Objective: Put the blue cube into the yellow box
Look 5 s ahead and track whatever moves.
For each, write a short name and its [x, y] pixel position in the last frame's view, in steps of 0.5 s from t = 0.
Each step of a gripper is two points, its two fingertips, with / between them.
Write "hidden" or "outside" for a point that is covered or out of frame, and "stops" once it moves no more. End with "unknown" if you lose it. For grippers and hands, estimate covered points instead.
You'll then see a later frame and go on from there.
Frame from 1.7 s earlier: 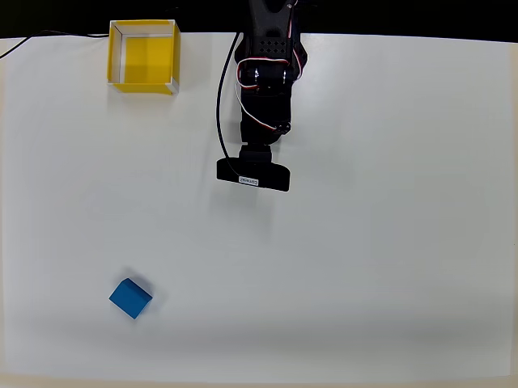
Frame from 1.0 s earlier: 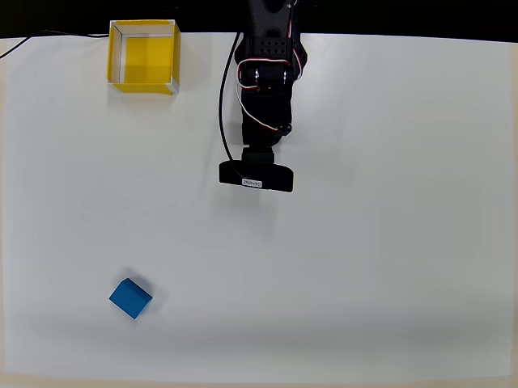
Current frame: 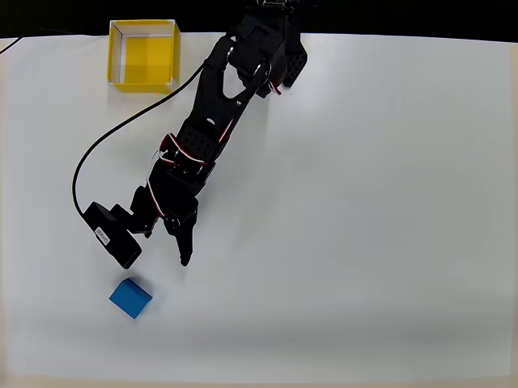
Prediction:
blue cube: [131, 298] [131, 298] [131, 298] [131, 298] [131, 298] [131, 298] [131, 300] [129, 306] [129, 306] [116, 291] [104, 277]
gripper: [151, 239]/[180, 265] [129, 272]/[164, 303] [129, 279]/[168, 304] [111, 274]/[150, 300] [106, 284]/[144, 310] [113, 297]/[151, 322] [114, 296]/[150, 320] [112, 299]/[140, 316] [113, 298]/[140, 315] [113, 296]/[141, 313] [97, 295]/[127, 315]

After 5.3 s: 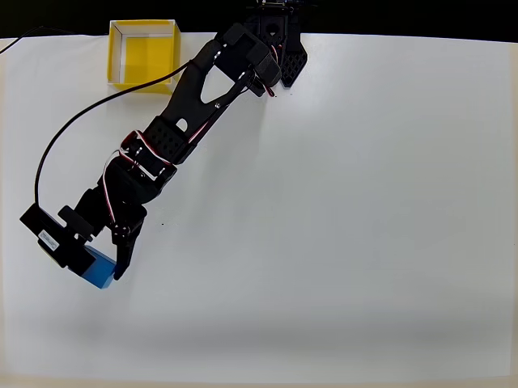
blue cube: [96, 268] [76, 160] [84, 75] [112, 43] [135, 48] [145, 55] [152, 62] stops
gripper: [77, 252]/[106, 277] [44, 127]/[57, 162] [84, 57]/[85, 93] [117, 26]/[111, 60] [144, 33]/[136, 65] [152, 38]/[144, 69] [148, 37]/[139, 71] [162, 29]/[162, 37] [174, 79]/[174, 79] [231, 139]/[231, 139] [255, 143]/[255, 143]

